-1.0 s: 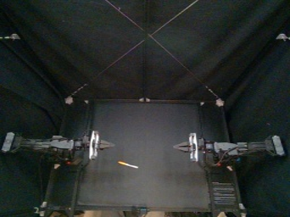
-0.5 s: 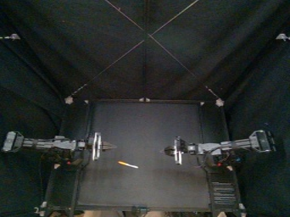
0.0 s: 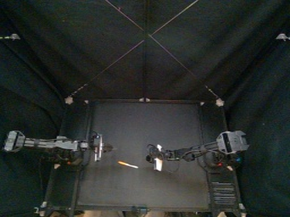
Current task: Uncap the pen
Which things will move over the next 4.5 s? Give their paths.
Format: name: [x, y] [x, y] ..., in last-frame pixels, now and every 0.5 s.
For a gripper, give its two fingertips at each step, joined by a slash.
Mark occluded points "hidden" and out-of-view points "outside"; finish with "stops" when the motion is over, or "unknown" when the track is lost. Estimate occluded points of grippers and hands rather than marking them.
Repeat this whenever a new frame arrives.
white pen with orange cap: [128, 165] [128, 165] [128, 165] [128, 166] [133, 161] [134, 158] [134, 155] [134, 153] stops
left gripper: [117, 148]/[117, 149] [117, 148]/[117, 149] [117, 148]/[117, 149] [117, 148]/[117, 149] [117, 146]/[116, 150] [121, 147]/[120, 152] [124, 149]/[124, 154] [127, 150]/[127, 156] [128, 151]/[128, 154] [128, 151]/[128, 153]
right gripper: [145, 158]/[145, 161] [136, 163]/[136, 170] [132, 164]/[133, 171] [131, 165]/[131, 168] [136, 160]/[136, 162] [137, 157]/[137, 159] [138, 154]/[138, 156] [138, 152]/[138, 154] [139, 151]/[139, 153] [143, 151]/[143, 152]

